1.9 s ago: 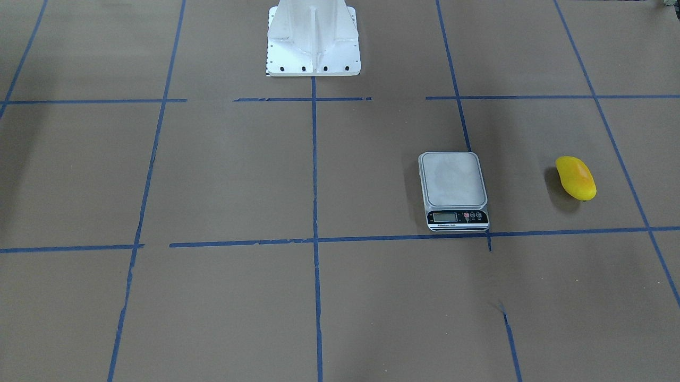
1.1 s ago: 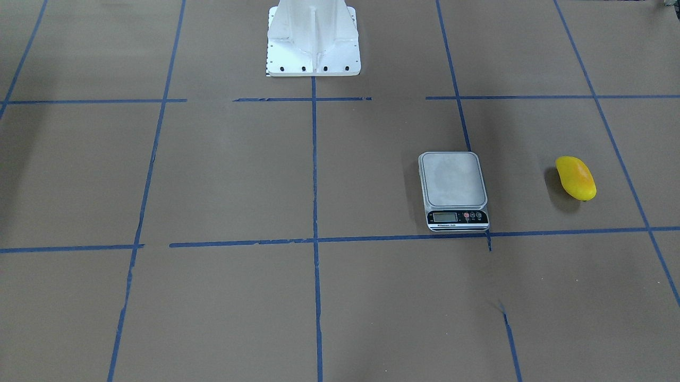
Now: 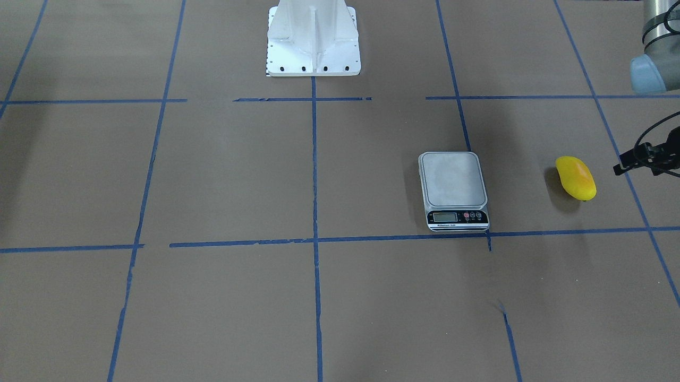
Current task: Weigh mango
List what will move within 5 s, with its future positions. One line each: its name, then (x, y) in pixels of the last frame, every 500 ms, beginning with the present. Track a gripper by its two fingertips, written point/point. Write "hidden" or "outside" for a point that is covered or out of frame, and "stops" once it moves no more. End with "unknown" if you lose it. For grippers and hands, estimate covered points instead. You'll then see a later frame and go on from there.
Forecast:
yellow mango: (576, 178) (576, 178) (576, 178) (576, 178) (567, 178) (559, 178) (550, 177) (489, 176) (467, 174) (454, 171) (456, 173)
robot's left gripper: (651, 171)/(616, 171) (616, 171)/(583, 170) (610, 176)/(578, 176) (592, 173)/(563, 175) (578, 172)/(549, 172) (565, 173)/(545, 173) (548, 169)/(527, 169) (486, 168)/(464, 169) (458, 162)/(436, 159) (456, 163)/(434, 159) (460, 168)/(438, 165)

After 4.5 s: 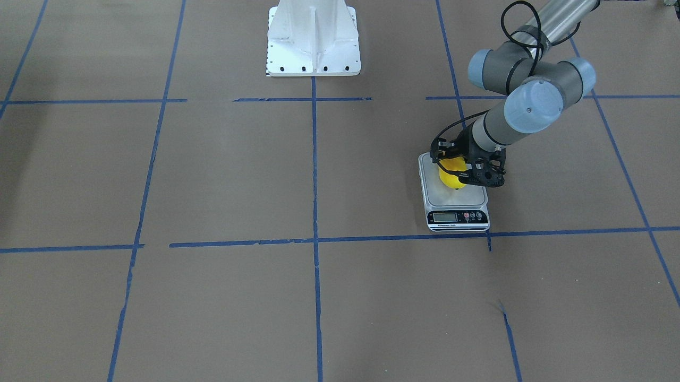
robot's left gripper: (456, 163)/(434, 160) (461, 168)/(439, 165) (463, 171)/(440, 168) (472, 171)/(438, 167) (528, 177)/(491, 173) (657, 177)/(615, 170) outside outside stops

